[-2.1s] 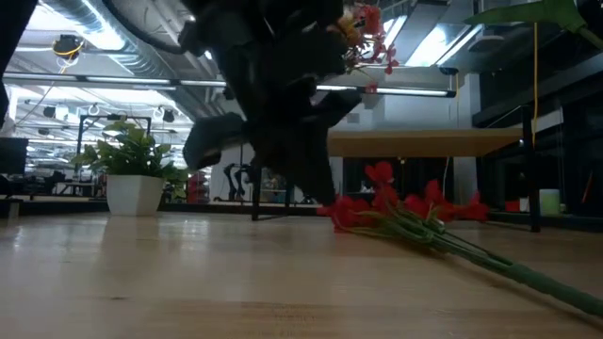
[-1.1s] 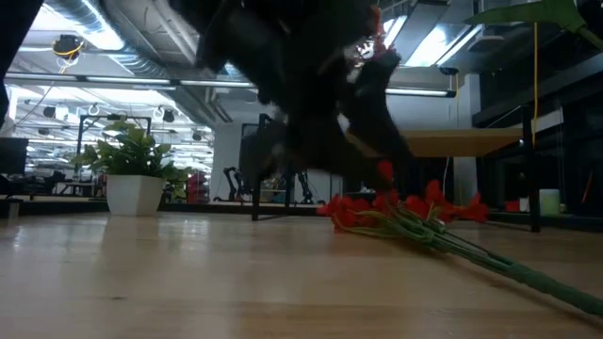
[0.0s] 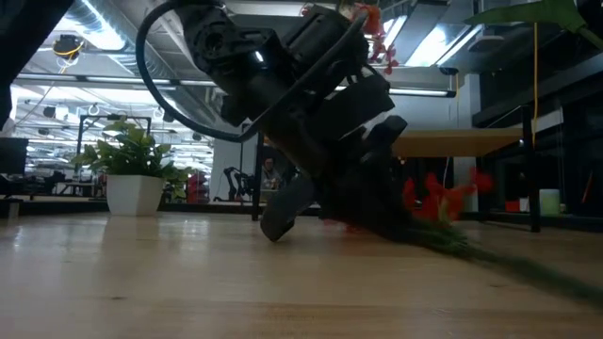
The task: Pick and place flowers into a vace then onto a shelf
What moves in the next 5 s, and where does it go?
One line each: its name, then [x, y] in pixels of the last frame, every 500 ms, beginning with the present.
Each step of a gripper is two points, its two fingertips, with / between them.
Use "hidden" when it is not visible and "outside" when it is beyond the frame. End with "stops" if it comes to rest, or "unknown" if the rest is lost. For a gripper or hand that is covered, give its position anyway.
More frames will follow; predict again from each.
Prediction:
red flower bunch with green stem: [452, 237] [411, 215] [369, 183] [328, 127] [303, 106] [298, 87] [300, 52] [301, 49] [302, 37] [306, 11] [299, 9]
robot's left gripper: [402, 250]/[397, 257] [375, 219]/[374, 219] [316, 159]/[316, 159] [299, 94]/[299, 94] [286, 86]/[286, 86] [283, 69]/[283, 69] [282, 34]/[282, 34] [279, 28]/[279, 28] [277, 18]/[277, 18] outside outside
robot's right gripper: [594, 42]/[593, 44] [577, 31]/[575, 34] [545, 34]/[545, 36] [502, 30]/[502, 31] outside outside outside outside outside outside/[310, 7] outside

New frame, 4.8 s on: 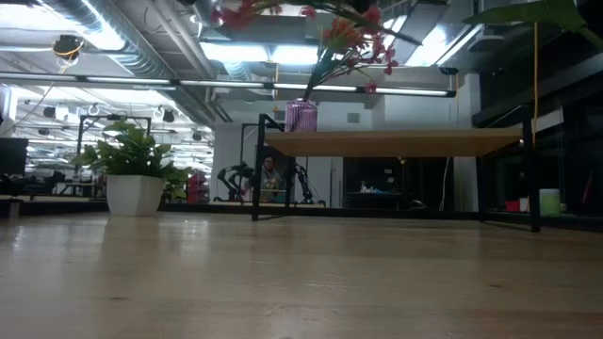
red flower bunch with green stem: [306, 8] [287, 9] [287, 5] [308, 8] [339, 19] hidden hidden hidden hidden hidden hidden
robot's left gripper: outside outside outside outside outside [239, 8]/[239, 8] [244, 18]/[244, 18] outside outside outside outside
robot's right gripper: outside/[305, 5] outside/[304, 2] outside/[304, 4] [303, 1]/[303, 2] outside outside outside outside outside outside outside

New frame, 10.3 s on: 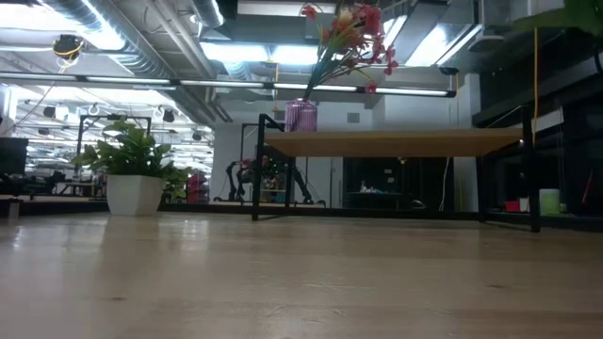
robot's right gripper: outside outside outside outside outside outside outside outside outside outside/[598, 107] outside

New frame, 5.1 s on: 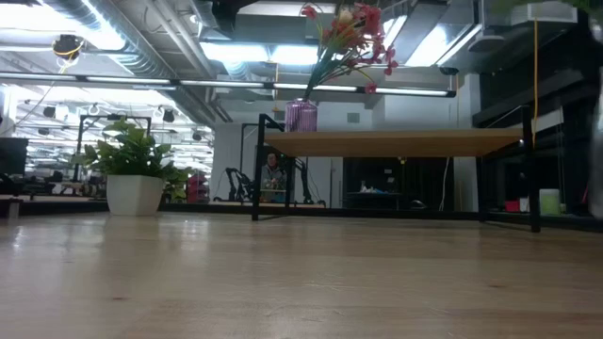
red flower bunch with green stem: hidden hidden [469, 17] [453, 18] [441, 21] [436, 25] [436, 28] stops
clear glass vase: [601, 151] [530, 92] [468, 54] [458, 68] [451, 82] [447, 91] [446, 95] stops
robot's left gripper: outside outside [308, 41]/[309, 41] [305, 56]/[305, 56] [301, 68]/[301, 68] [288, 70]/[288, 70] [284, 78]/[284, 78] stops
robot's right gripper: outside/[588, 65] outside/[496, 17] [456, 1]/[451, 17] [437, 25]/[440, 35] [426, 58]/[434, 63] [426, 66]/[435, 72] [423, 67]/[431, 73] [428, 73]/[436, 79] [423, 77]/[432, 83] [424, 77]/[435, 85] [429, 67]/[439, 76]

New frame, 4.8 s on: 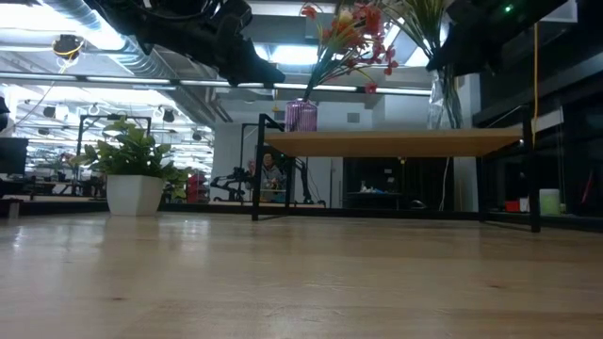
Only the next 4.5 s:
robot's left gripper: [284, 79]/[284, 79] [284, 79]/[284, 79] [284, 79]/[284, 79] [282, 74]/[282, 74] [269, 61]/[269, 61] [260, 71]/[260, 71] [230, 59]/[230, 59] [193, 57]/[193, 57] [171, 66]/[171, 66] [168, 62]/[168, 62]
robot's right gripper: [426, 72]/[437, 80] [434, 66]/[444, 75] [447, 71]/[456, 80] [455, 74]/[464, 83] [472, 66]/[475, 77] [467, 72]/[466, 73] [453, 66]/[453, 66] [421, 64]/[421, 65] [414, 74]/[413, 75] [412, 79]/[412, 80]

